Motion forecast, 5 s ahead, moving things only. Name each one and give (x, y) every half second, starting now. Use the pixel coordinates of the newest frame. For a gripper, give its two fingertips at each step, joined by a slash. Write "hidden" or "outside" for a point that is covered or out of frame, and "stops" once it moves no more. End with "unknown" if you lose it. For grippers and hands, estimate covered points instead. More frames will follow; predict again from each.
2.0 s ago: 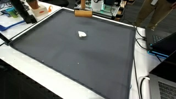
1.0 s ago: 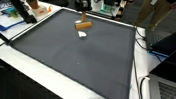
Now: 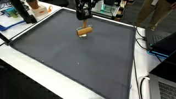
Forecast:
wooden hand roller: (84, 29) (84, 30) (82, 29) (80, 28) (80, 27) (82, 26) (83, 25) (83, 28) (83, 29) (84, 32) (86, 35)
gripper: (82, 16)/(88, 15) (81, 18)/(87, 17) (80, 17)/(86, 16) (78, 17)/(84, 17) (73, 18)/(79, 17) (78, 14)/(84, 13) (79, 13)/(85, 12) (79, 17)/(85, 16) (79, 18)/(86, 16) (81, 20)/(87, 18) (83, 25)/(89, 23)

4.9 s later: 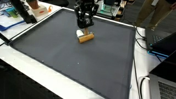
wooden hand roller: (86, 36) (84, 33) (82, 26) (80, 28) (79, 29) (78, 28) (77, 28) (77, 23) (79, 22) (80, 29) (80, 29)
gripper: (83, 24)/(89, 23) (82, 19)/(88, 18) (77, 11)/(84, 10) (77, 16)/(83, 15) (76, 18)/(82, 17) (74, 18)/(81, 17) (74, 18)/(80, 17) (72, 12)/(79, 12) (75, 7)/(82, 7) (76, 18)/(83, 17) (77, 18)/(83, 17)

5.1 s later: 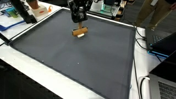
wooden hand roller: (80, 29) (81, 30) (82, 32) (82, 32) (80, 28) (85, 19) (91, 9) (89, 8) (82, 6) (66, 1) (69, 4)
gripper: (77, 19)/(83, 17) (77, 19)/(83, 18) (78, 20)/(85, 19) (79, 22)/(86, 20) (76, 15)/(84, 15) outside outside outside outside outside outside

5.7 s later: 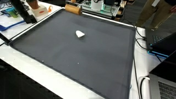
wooden hand roller: (73, 7) (74, 9) (73, 9) (75, 11) (78, 13) (80, 15) (80, 16) (78, 16) (78, 17) (78, 18) (79, 18)

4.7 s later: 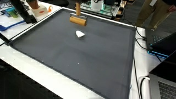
wooden hand roller: (78, 18) (79, 18) (80, 19) (81, 19) (80, 19) (81, 14) (81, 14) (81, 13) (80, 17) (75, 19) (75, 22)
gripper: outside outside outside outside outside outside outside outside outside outside/(75, 0) (66, 2)/(75, 5)

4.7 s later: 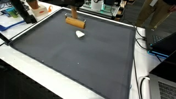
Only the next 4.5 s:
wooden hand roller: (75, 20) (75, 24) (75, 27) (75, 30) (76, 33) (76, 33) (77, 33) (78, 34) (77, 34) (74, 27)
gripper: outside/(75, 1) (65, 6)/(73, 9) (65, 11)/(73, 14) (65, 15)/(73, 17) (64, 20)/(72, 23) (65, 21)/(73, 24) (68, 21)/(75, 24) (69, 24)/(77, 27) (68, 24)/(76, 27) (62, 10)/(70, 14)

